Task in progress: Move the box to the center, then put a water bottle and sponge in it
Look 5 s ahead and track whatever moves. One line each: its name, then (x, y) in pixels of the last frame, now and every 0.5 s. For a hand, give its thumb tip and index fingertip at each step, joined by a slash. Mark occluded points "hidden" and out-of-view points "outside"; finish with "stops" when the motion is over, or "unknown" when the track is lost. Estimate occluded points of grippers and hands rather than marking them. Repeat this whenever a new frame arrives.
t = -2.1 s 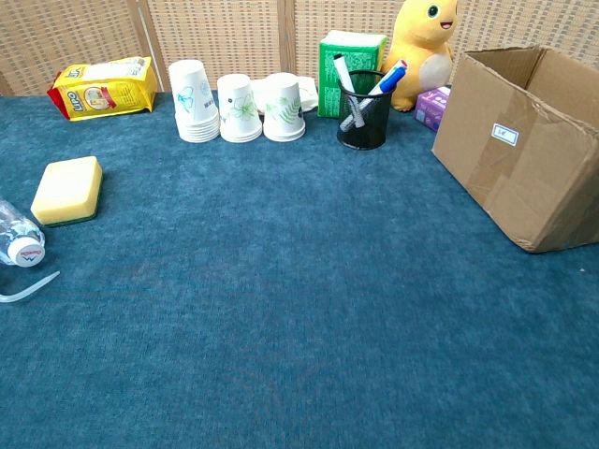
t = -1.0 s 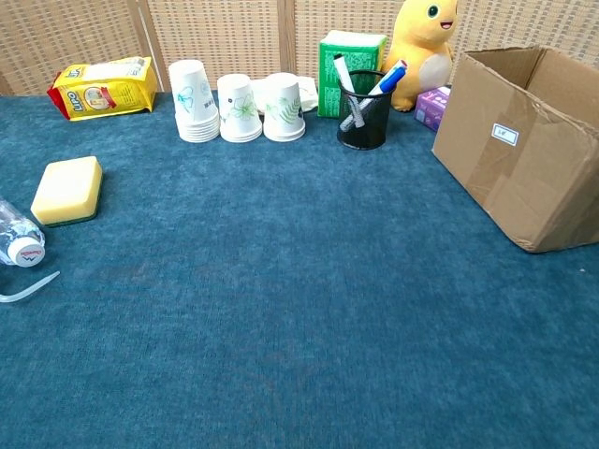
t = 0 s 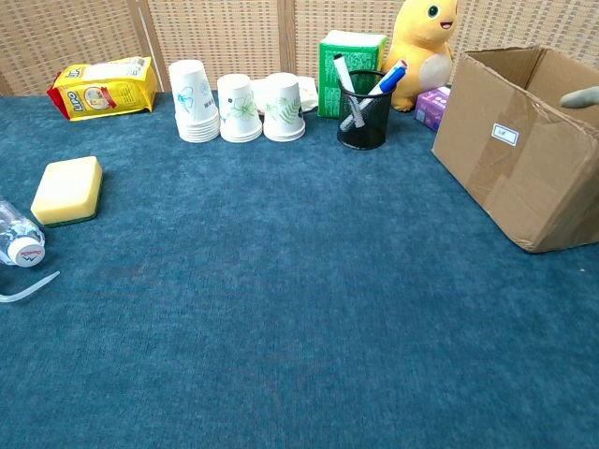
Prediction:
cardboard box: (535, 146) (551, 135) (559, 138) (445, 130) (304, 158) (247, 158) (251, 162) (284, 169) stops
right robot hand: (597, 182)/(563, 102) (586, 182)/(597, 133) (566, 186)/(570, 140) (516, 219)/(493, 161) (429, 234)/(389, 196) (374, 219)/(328, 196) (365, 194)/(276, 168) (424, 136)/(330, 85) (486, 71)/(459, 0) outside outside

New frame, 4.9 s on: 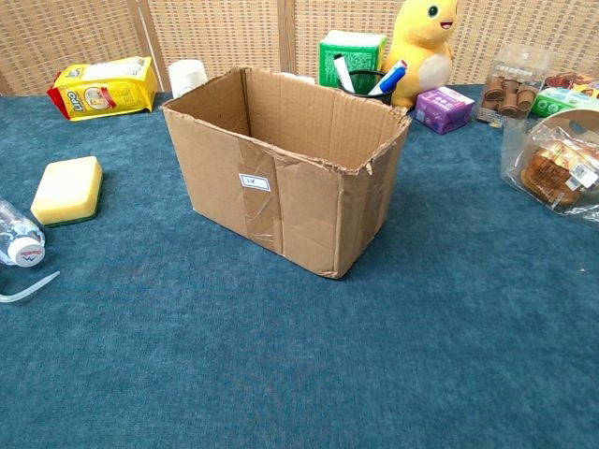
translucent squeeze bottle with curved nozzle: (17, 295) (17, 295) (17, 295) (17, 294) (14, 286) hidden (7, 285) (15, 283) (16, 276) (15, 287) (7, 283)

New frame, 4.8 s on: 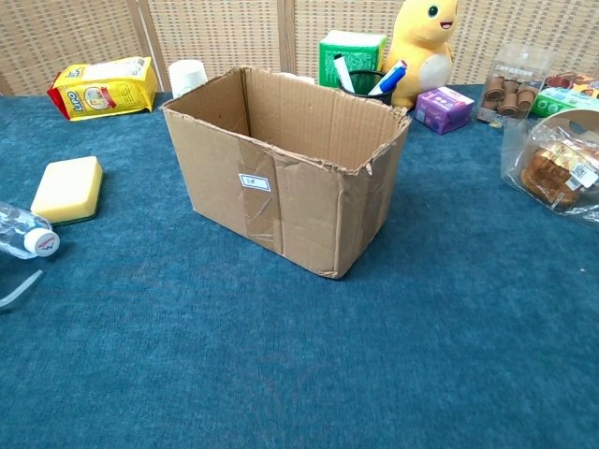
clear water bottle with white cap: (9, 227) (9, 227) (9, 227) (9, 227) (9, 227) (9, 227) (9, 227) (9, 227) (10, 228) (4, 239) (5, 119)
yellow and green sponge: (68, 191) (68, 191) (68, 191) (68, 191) (68, 191) (68, 191) (68, 191) (68, 191) (68, 191) (40, 192) (33, 193)
translucent squeeze bottle with curved nozzle: (9, 297) (3, 260) hidden (47, 4) hidden hidden hidden hidden hidden hidden hidden
left robot hand: outside outside outside (51, 24)/(72, 0) (139, 40)/(170, 0) (131, 75)/(171, 8) (24, 153)/(58, 64) (0, 229)/(30, 154) (0, 250)/(39, 186) (0, 260)/(21, 219) (0, 147)/(18, 97)

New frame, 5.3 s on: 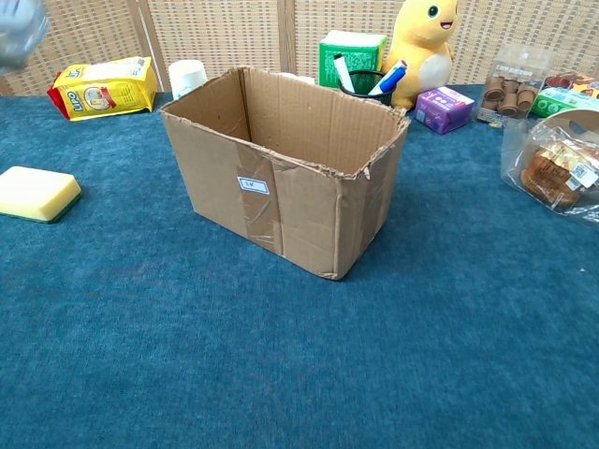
clear water bottle with white cap: (7, 26) (178, 1) (291, 114) (299, 142) (305, 142) stops
yellow and green sponge: (33, 195) (33, 195) (33, 195) (33, 195) (33, 195) (33, 195) (33, 195) (22, 206) (23, 143) (48, 30) (147, 53)
left robot hand: (0, 61)/(19, 0) (203, 19)/(215, 0) (228, 81)/(262, 0) (126, 103)/(154, 0) (7, 166)/(66, 72) (13, 203)/(63, 123) (14, 221)/(64, 145) (19, 228)/(40, 182) (22, 170)/(39, 115) (46, 56)/(66, 20) (136, 51)/(164, 0)

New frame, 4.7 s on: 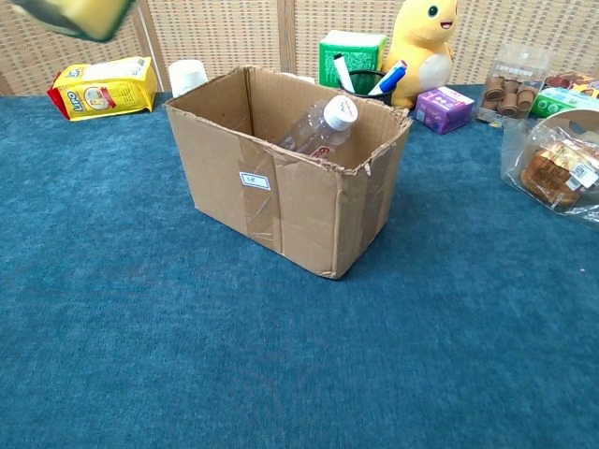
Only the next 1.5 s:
yellow and green sponge: (80, 6) (191, 85) (239, 121) (241, 123)
left robot hand: (79, 33)/(98, 0) (174, 63)/(209, 0) (143, 71)/(183, 0) outside

